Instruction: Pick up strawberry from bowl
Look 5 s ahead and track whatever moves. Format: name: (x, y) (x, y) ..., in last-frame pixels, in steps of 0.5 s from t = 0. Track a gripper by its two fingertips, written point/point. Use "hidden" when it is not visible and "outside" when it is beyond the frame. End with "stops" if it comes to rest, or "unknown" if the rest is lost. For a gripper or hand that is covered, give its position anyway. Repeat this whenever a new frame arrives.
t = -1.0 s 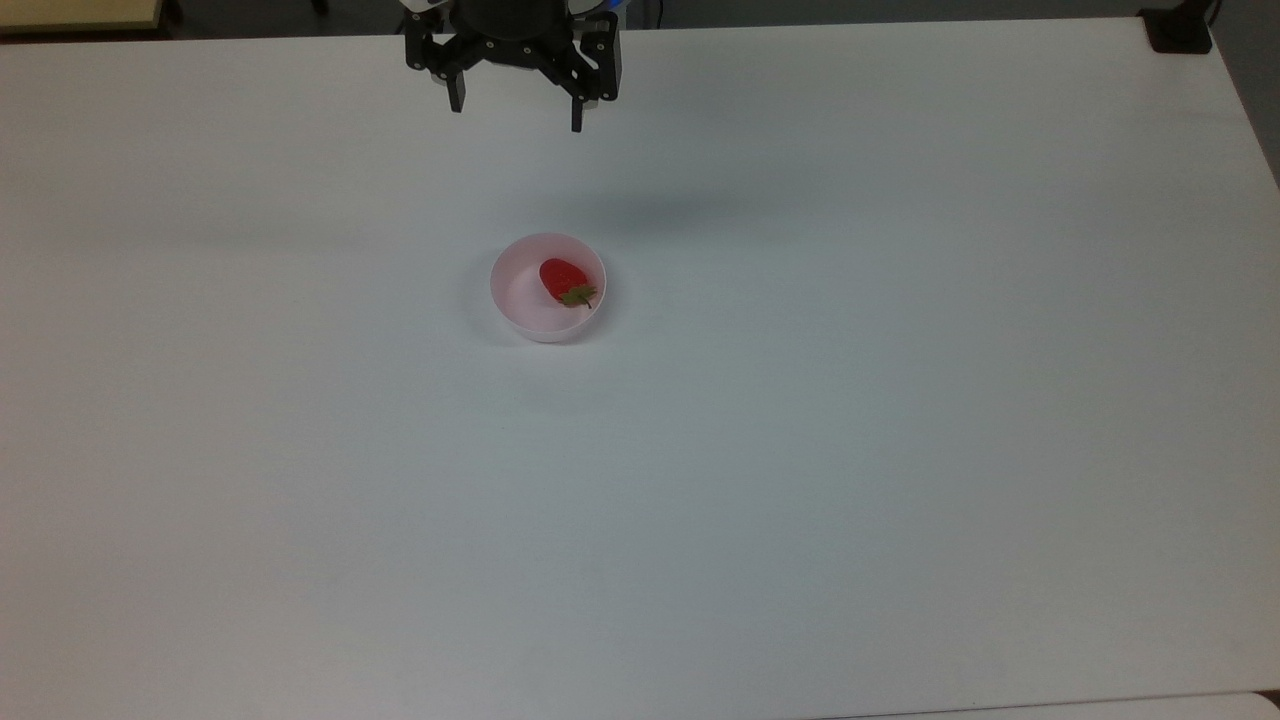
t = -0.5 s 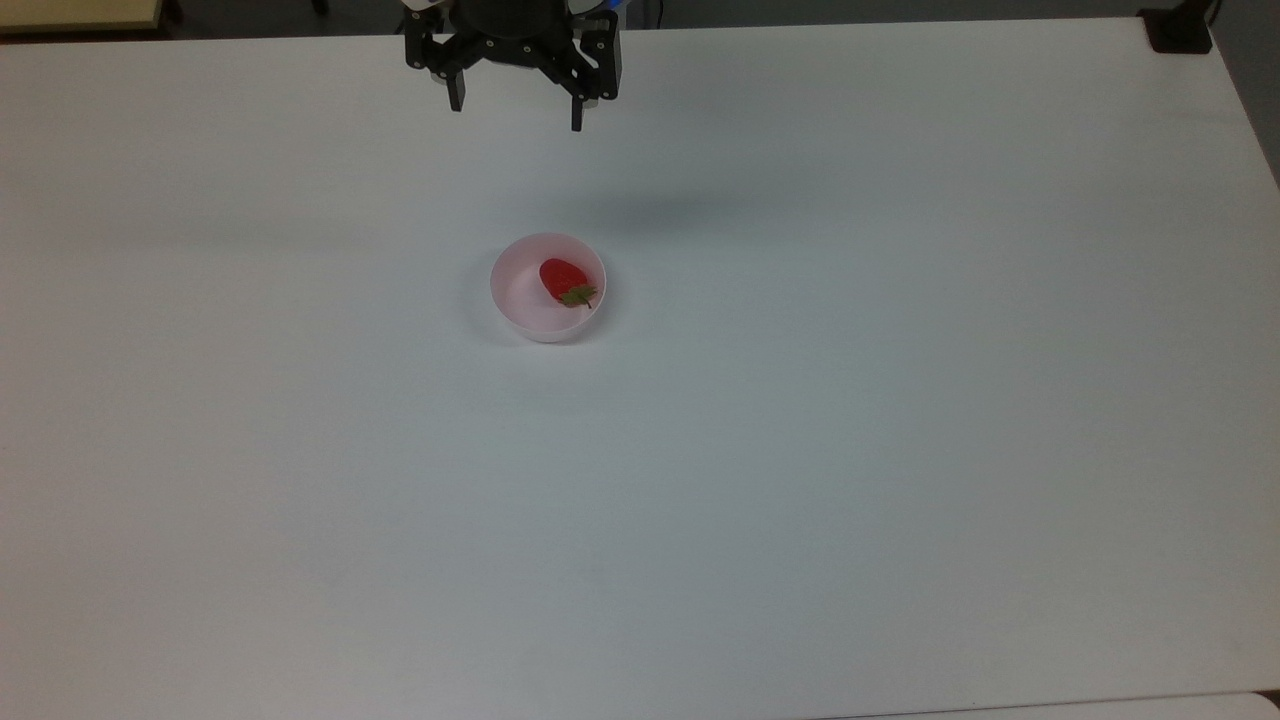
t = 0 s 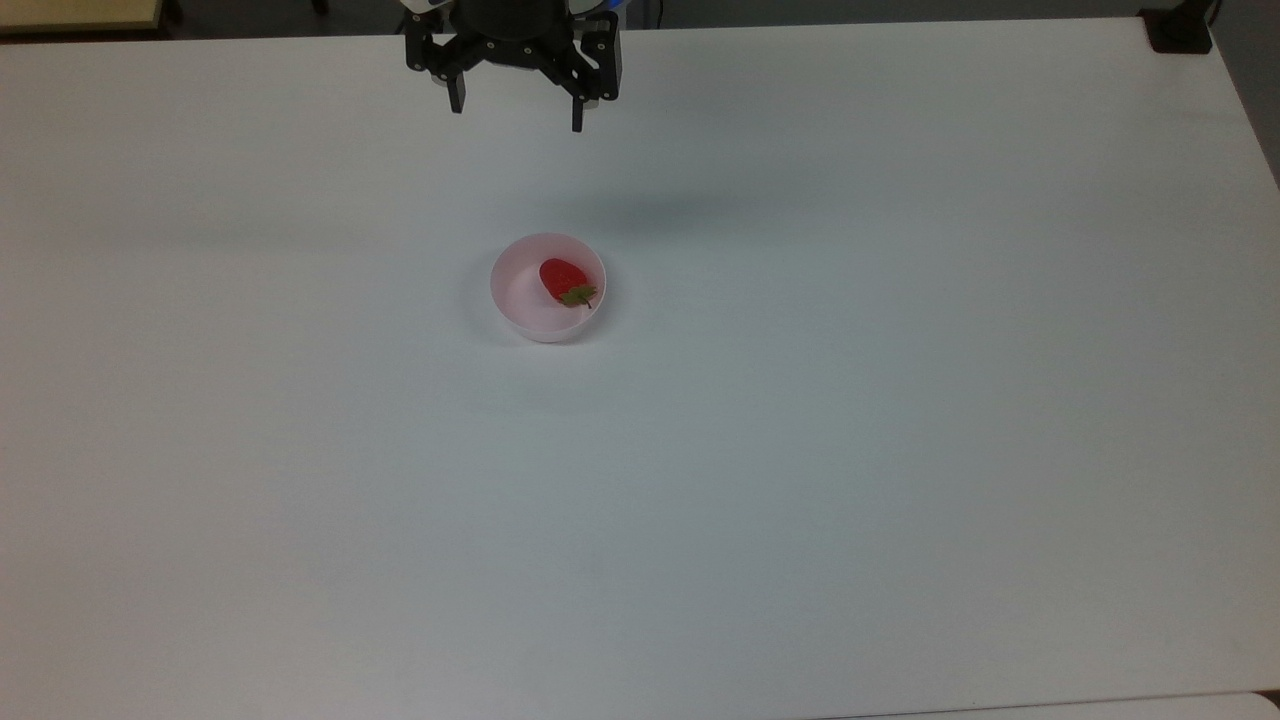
red strawberry: (566, 284) (566, 284) (566, 284) (566, 284) (568, 281) (570, 280) (566, 280) (563, 282) (535, 253) (428, 264) (350, 326)
gripper: (464, 105)/(571, 121) (474, 166)/(575, 158) (494, 224)/(571, 209) (492, 271)/(561, 251) (503, 274)/(565, 256) (518, 276)/(575, 258) (530, 293)/(585, 273) (541, 291)/(577, 278) (516, 265)/(555, 253) (408, 272)/(450, 265) (333, 325)/(374, 322)

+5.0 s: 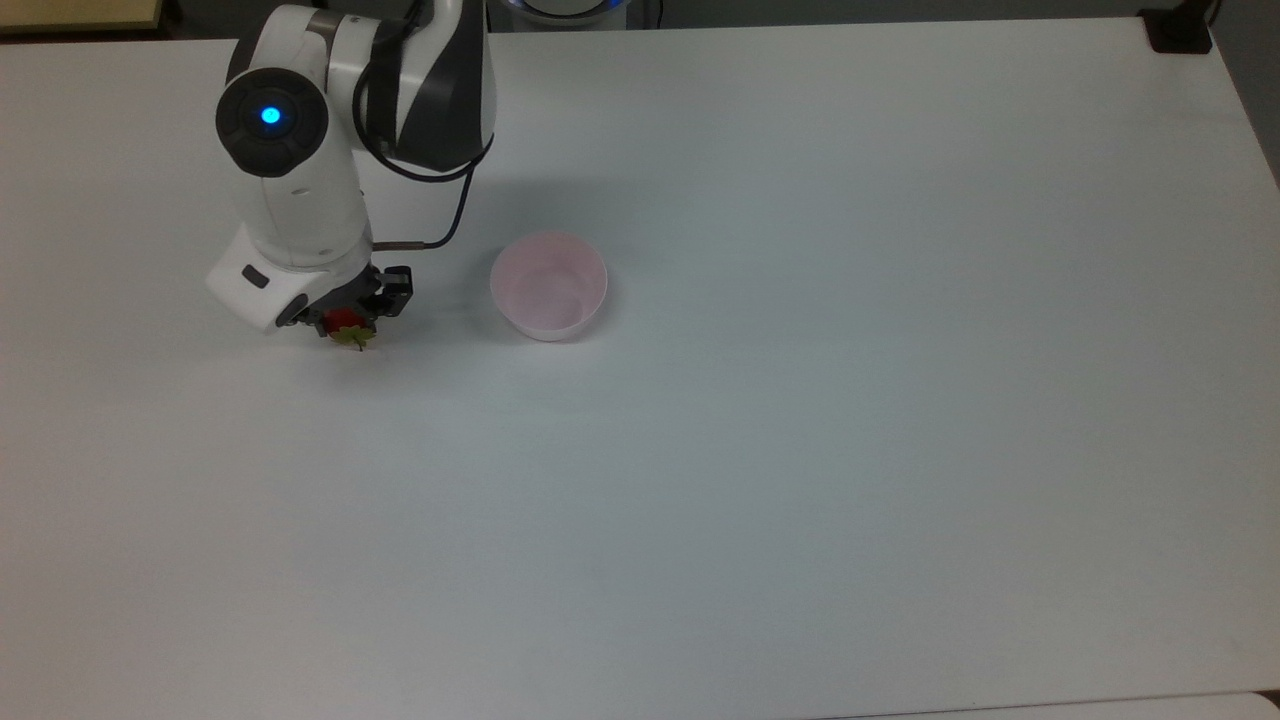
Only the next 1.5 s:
gripper: (334, 324)/(375, 321) (308, 324)/(378, 319) (289, 304)/(383, 299) (383, 174)/(489, 183)

